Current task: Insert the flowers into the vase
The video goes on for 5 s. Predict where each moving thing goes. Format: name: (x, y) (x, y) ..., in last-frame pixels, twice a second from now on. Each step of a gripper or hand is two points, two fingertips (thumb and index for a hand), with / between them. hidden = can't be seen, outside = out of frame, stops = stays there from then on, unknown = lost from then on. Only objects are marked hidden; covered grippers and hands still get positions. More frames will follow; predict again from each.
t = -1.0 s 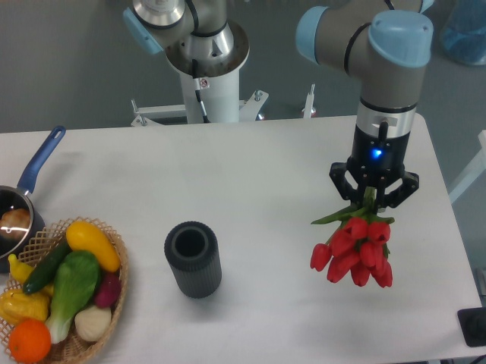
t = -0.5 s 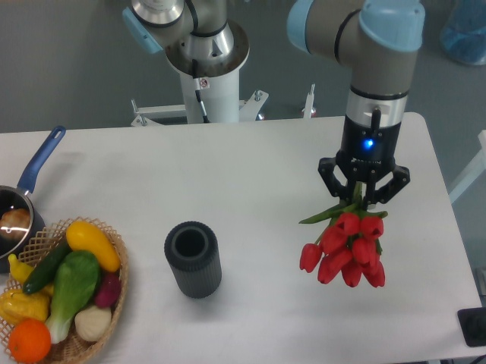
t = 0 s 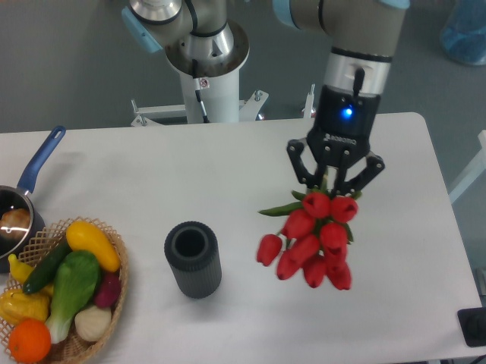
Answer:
red tulip bouquet: (313, 233) (241, 202) (208, 154) (207, 156) (186, 174) (167, 187) (156, 182) (155, 189) (156, 202) (160, 210) (166, 218)
gripper: (321, 213)/(321, 213) (256, 196)/(256, 196) (222, 172)/(222, 172) (217, 176)/(217, 176) (197, 205)/(197, 205) (175, 202)/(175, 202) (165, 197)/(165, 197) (166, 205)/(166, 205) (166, 215)/(166, 215) (168, 221)/(168, 221) (173, 226)/(173, 226)

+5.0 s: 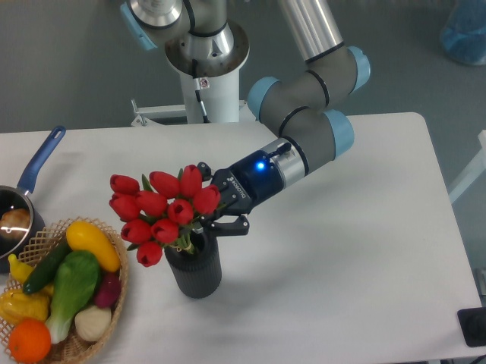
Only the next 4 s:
red tulip bouquet: (166, 218) (173, 224) (167, 227) (174, 231) (178, 234) stops
human hand: outside outside outside outside outside outside outside (184, 359)/(216, 350) (175, 318)/(223, 301)
gripper: (173, 226)/(173, 226) (183, 231)/(182, 229) (179, 236)/(175, 231) (190, 247)/(173, 222) (217, 249)/(187, 211) (233, 246)/(201, 210) (266, 241)/(230, 209) (352, 221)/(308, 197) (408, 210)/(363, 194)

